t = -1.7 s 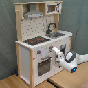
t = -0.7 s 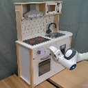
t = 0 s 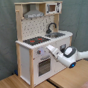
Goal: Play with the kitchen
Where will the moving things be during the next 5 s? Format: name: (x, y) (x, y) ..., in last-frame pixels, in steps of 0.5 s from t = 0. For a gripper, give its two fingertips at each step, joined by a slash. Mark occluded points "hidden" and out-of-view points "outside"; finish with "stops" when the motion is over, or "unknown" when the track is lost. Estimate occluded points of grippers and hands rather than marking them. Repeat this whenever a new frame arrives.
gripper: (46, 47)/(49, 51) (45, 47)/(49, 50) (45, 48)/(49, 50) (44, 48)/(50, 49) (44, 48)/(49, 48) (43, 50)/(49, 49) (42, 52)/(47, 50) (39, 53)/(45, 50) (38, 53)/(44, 51) (39, 56)/(45, 54) (42, 51)/(48, 49)

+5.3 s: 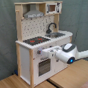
gripper: (43, 48)/(50, 46) (46, 44)/(52, 42) (49, 40)/(55, 38) (51, 35)/(58, 34) (53, 28)/(60, 27) (56, 20)/(63, 20) (58, 15)/(65, 15) (56, 15)/(63, 14) (55, 14)/(61, 14) (54, 14)/(60, 13) (53, 13)/(59, 12)

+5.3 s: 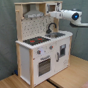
gripper: (52, 13)/(58, 12) (50, 12)/(56, 12) (48, 12)/(54, 12) (46, 11)/(52, 11) (45, 11)/(50, 11) (44, 12)/(50, 12) (45, 13)/(51, 13) (47, 12)/(53, 13) (46, 12)/(52, 12) (44, 14)/(50, 15) (45, 16)/(51, 17)

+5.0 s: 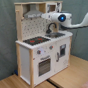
gripper: (45, 16)/(51, 17) (46, 17)/(52, 20) (48, 19)/(54, 22) (50, 19)/(56, 23) (52, 19)/(58, 24) (54, 21)/(59, 26) (55, 23)/(59, 29) (56, 25)/(59, 31) (56, 27)/(58, 33) (56, 29)/(57, 35) (56, 28)/(56, 34)

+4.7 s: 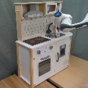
small metal pot: (54, 36) (54, 36) (54, 36) (54, 36) (54, 36) (53, 36) (53, 36) (52, 35) (52, 34) (54, 33) (58, 32)
gripper: (56, 29)/(57, 35) (56, 29)/(56, 34) (57, 31)/(56, 36) (56, 34)/(56, 37) (54, 35)/(55, 38) (52, 37)/(53, 40) (51, 37)/(53, 40) (52, 38)/(52, 38) (53, 35)/(53, 35) (56, 34)/(56, 34) (59, 33)/(59, 33)

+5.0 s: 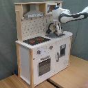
small metal pot: (58, 32) (58, 31) (55, 30) (51, 31) (47, 31) (45, 32) (43, 32) (42, 33) (42, 34) (41, 34) (40, 34)
gripper: (59, 33)/(59, 33) (59, 32)/(59, 32) (56, 32)/(56, 32) (52, 32)/(52, 32) (49, 33)/(49, 33) (47, 33)/(47, 33) (46, 34)/(46, 34) (45, 35)/(45, 35) (44, 35)/(44, 35) (43, 35)/(43, 35) (41, 36)/(41, 36)

